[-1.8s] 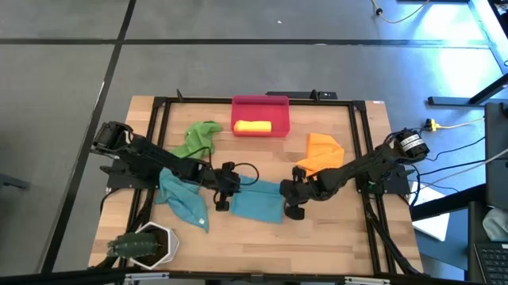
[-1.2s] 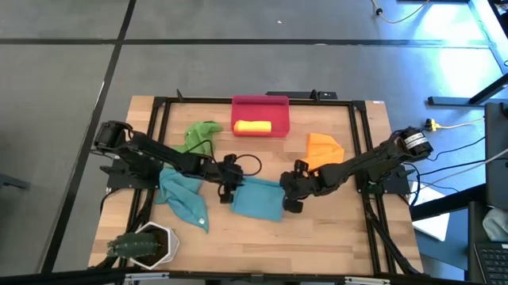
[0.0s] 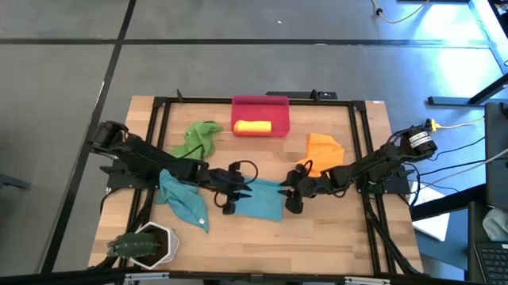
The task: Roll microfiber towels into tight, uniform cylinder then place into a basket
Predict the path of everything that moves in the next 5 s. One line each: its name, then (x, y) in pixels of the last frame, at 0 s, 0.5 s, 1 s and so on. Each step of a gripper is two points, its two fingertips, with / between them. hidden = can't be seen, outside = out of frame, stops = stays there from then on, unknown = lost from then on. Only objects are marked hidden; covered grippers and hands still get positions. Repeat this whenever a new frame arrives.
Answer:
robot's left gripper: (252, 191)/(251, 196) (248, 196)/(248, 201) (249, 193)/(248, 198) (249, 201)/(248, 206) (248, 202)/(247, 207) (247, 210)/(244, 217) (243, 208)/(239, 217) (240, 209)/(235, 217) (241, 207)/(236, 215) (240, 206)/(238, 211) (238, 208)/(238, 209)
robot's right gripper: (278, 193)/(279, 187) (271, 179)/(273, 172) (264, 177)/(266, 169) (269, 203)/(270, 194) (276, 221)/(275, 212) (277, 226)/(276, 215) (280, 227)/(279, 214) (277, 227)/(275, 214) (277, 226)/(275, 214) (277, 222)/(277, 212) (278, 218)/(277, 215)

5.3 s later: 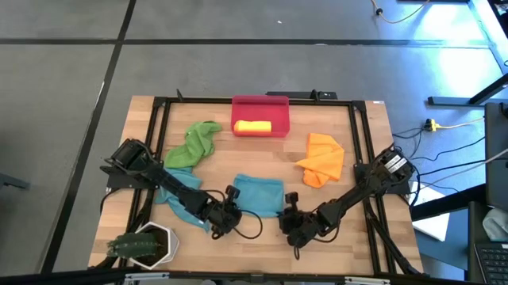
blue microfiber towel: (258, 196) (254, 203) (254, 205) (253, 202) (250, 197) (247, 196) (245, 204) (244, 209) (248, 197) (247, 195) (248, 192)
robot's left gripper: (237, 211)/(237, 211) (235, 219)/(235, 219) (234, 219)/(234, 219) (231, 224)/(231, 224) (230, 210)/(230, 210) (230, 208)/(230, 208) (228, 215)/(228, 215) (226, 217)/(226, 217) (225, 215)/(225, 215) (226, 212)/(226, 212) (227, 196)/(226, 201)
robot's right gripper: (277, 217)/(277, 216) (277, 221)/(277, 221) (273, 229)/(273, 229) (272, 223)/(272, 223) (271, 211)/(271, 211) (268, 201)/(268, 201) (267, 209)/(267, 209) (266, 216)/(266, 216) (268, 211)/(268, 211) stops

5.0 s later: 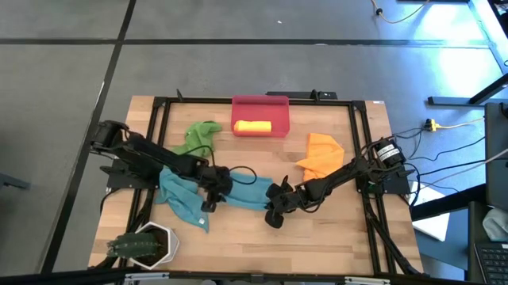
robot's left gripper: (227, 196)/(226, 201) (231, 198)/(228, 206) (237, 202)/(233, 208) (237, 199)/(234, 205) (234, 201)/(233, 203) (234, 203)/(234, 203) (234, 207)/(234, 207) (234, 205)/(234, 205) (231, 203)/(231, 203) stops
robot's right gripper: (268, 207)/(268, 207) (268, 207)/(269, 206) (268, 205)/(268, 205) (268, 205)/(268, 205) (263, 206)/(264, 202) (268, 200)/(268, 194) (265, 214)/(265, 207) (262, 222)/(260, 209) (258, 216)/(257, 204) (256, 210)/(256, 201) (256, 216)/(255, 206)

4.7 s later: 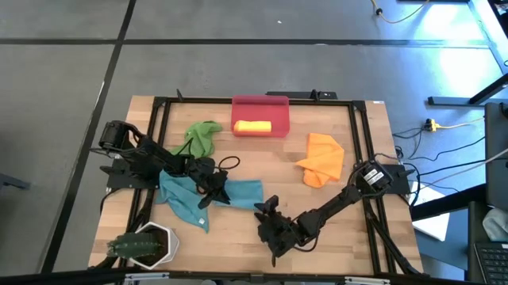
robot's left gripper: (230, 203)/(230, 203) (230, 202)/(230, 202) (230, 203)/(230, 203) (229, 204)/(229, 204) (222, 214)/(222, 214) (220, 213)/(220, 213) (224, 207)/(224, 207) (231, 194)/(228, 198) (235, 193)/(232, 199) (237, 201)/(234, 205) (237, 199)/(233, 204)
robot's right gripper: (255, 213)/(254, 204) (256, 214)/(255, 204) (255, 206)/(255, 201) (259, 206)/(258, 205) (254, 223)/(254, 222) (251, 221)/(251, 221) (255, 210)/(255, 210) (256, 208)/(256, 208) stops

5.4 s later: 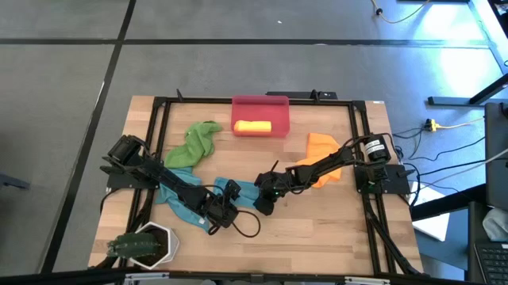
robot's left gripper: (239, 196)/(234, 205) (237, 199)/(235, 203) (236, 202)/(236, 202) (236, 207)/(236, 207) (235, 210)/(235, 210) (234, 208)/(234, 208) (233, 206)/(233, 206) (230, 204)/(230, 204) (230, 200)/(230, 200) (230, 200)/(230, 200) (239, 199)/(239, 199)
robot's right gripper: (256, 205)/(257, 205) (256, 206)/(256, 205) (256, 201)/(256, 200) (263, 200)/(265, 191) (266, 196)/(267, 186) (260, 216)/(259, 204) (254, 221)/(253, 205) (252, 214)/(252, 198) (249, 211)/(250, 198) (248, 191)/(248, 186) (261, 190)/(261, 190)

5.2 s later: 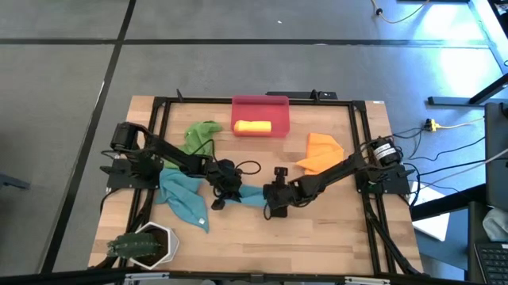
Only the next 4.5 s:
blue microfiber towel: (245, 195) (244, 194) (243, 194) (242, 193) (241, 190) (240, 188) (239, 186) stops
robot's left gripper: (241, 203)/(241, 203) (242, 203)/(242, 203) (242, 200)/(242, 200) (241, 199)/(239, 203) (237, 190)/(234, 197) (242, 196)/(239, 203) (247, 191)/(243, 201) (247, 189)/(243, 199) (247, 188)/(243, 195) (245, 190)/(245, 190)
robot's right gripper: (268, 190)/(268, 189) (263, 198)/(264, 197) (258, 202)/(258, 202) (258, 197)/(258, 197) stops

